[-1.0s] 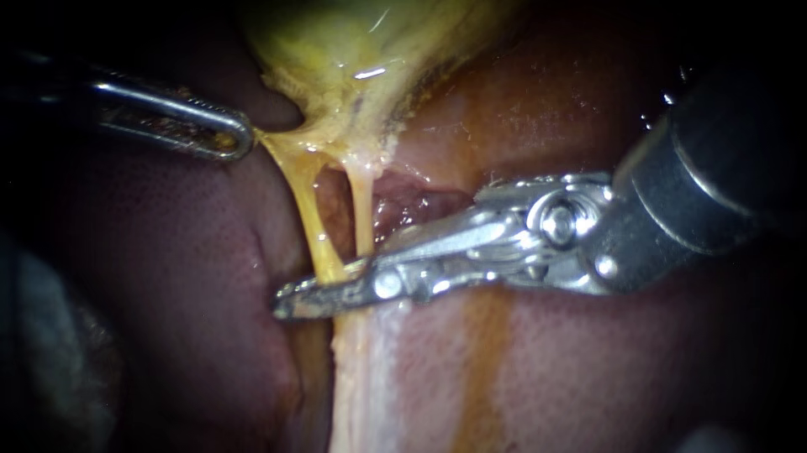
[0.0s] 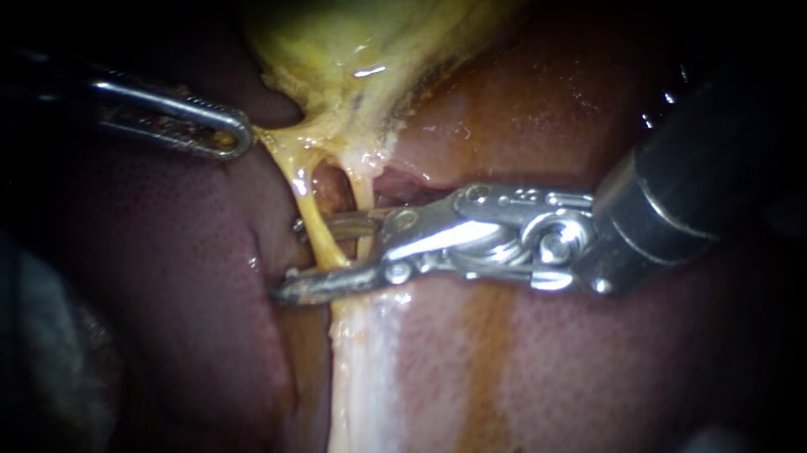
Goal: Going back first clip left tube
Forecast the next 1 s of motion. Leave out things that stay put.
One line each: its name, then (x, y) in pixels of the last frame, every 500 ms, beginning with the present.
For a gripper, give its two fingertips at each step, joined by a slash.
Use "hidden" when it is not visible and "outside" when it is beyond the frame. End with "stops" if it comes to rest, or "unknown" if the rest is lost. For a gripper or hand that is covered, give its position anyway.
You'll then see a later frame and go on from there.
right gripper: (274, 296)/(296, 228) (347, 318)/(357, 232) (456, 310)/(459, 220)

